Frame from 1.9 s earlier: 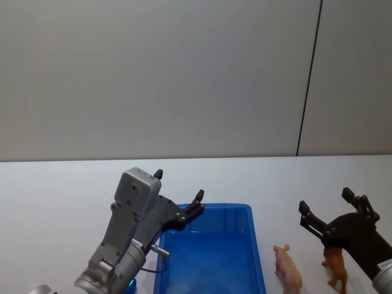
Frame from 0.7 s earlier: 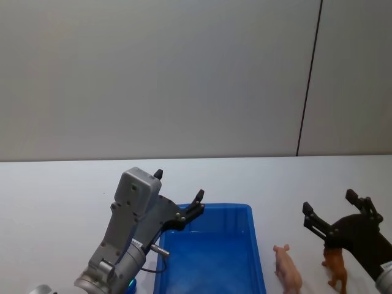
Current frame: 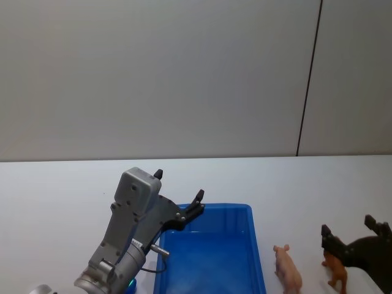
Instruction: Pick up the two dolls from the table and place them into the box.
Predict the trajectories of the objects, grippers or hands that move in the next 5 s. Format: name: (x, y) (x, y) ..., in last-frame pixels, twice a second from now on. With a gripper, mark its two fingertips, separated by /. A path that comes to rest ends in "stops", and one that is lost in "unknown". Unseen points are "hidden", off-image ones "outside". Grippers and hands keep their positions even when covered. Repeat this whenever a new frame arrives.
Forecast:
brown toy lion: (334, 262) (334, 262) (334, 262) (332, 256) (325, 239) (312, 223) (271, 217) (220, 239) (192, 268) stops
robot's right gripper: (323, 229)/(365, 219) (327, 249)/(368, 240) (320, 266)/(359, 257) (325, 271)/(347, 266) (330, 262)/(342, 259) (311, 236)/(323, 232) (270, 227)/(281, 221) (224, 236)/(241, 225) (224, 237)/(257, 218) (259, 235)/(296, 218) (276, 249)/(315, 235)

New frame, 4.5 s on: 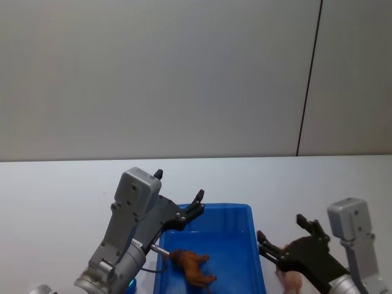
pink toy pig: (288, 270) (288, 270) (288, 270) (287, 270) (286, 259) (282, 238) (256, 214) (226, 248) (220, 257) stops
robot's right gripper: (259, 235)/(296, 218) (276, 249)/(315, 235) (271, 266)/(308, 252) (268, 276)/(296, 266) (277, 273)/(291, 269) (276, 245)/(291, 240) (248, 221)/(262, 215) (225, 219)/(251, 207) (242, 215)/(279, 201) (279, 216)/(320, 207) (294, 218)/(335, 211)

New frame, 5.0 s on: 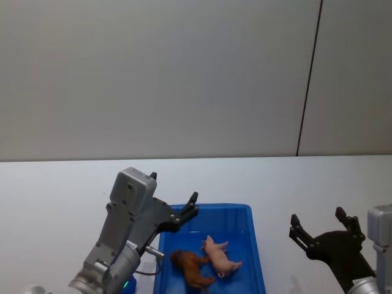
blue pawn-shaped toy: (123, 281) (123, 281) (123, 281) (123, 281) (123, 281) (123, 281) (122, 281) (124, 271) (134, 240) (157, 235) (183, 238)
robot's left gripper: (153, 175)/(192, 194) (129, 192)/(169, 208) (114, 214)/(152, 228) (106, 239)/(143, 253) (101, 255)/(137, 269) (105, 261)/(135, 273) (115, 269)/(128, 275) (120, 262)/(128, 266) (130, 228)/(136, 231) (157, 208)/(160, 210) (186, 203)/(198, 212)

